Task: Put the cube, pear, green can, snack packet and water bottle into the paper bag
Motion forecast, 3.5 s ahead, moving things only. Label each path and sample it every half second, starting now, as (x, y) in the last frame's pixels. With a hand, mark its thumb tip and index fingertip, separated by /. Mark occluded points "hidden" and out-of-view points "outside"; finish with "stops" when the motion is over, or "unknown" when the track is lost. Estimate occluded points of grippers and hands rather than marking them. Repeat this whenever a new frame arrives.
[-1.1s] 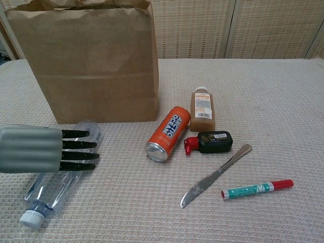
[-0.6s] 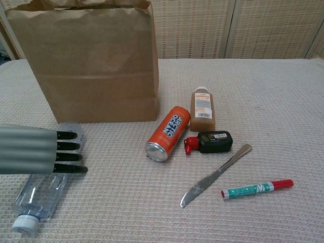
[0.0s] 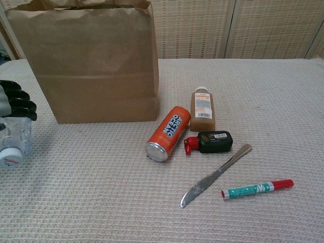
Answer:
clear plastic water bottle: (15, 134) (1, 42) hidden hidden (73, 4) (89, 6) (87, 7) hidden
five-fingered robot hand: (4, 127)/(35, 119) outside outside outside (75, 9)/(97, 6) (73, 9)/(95, 9) (69, 7)/(91, 15) outside

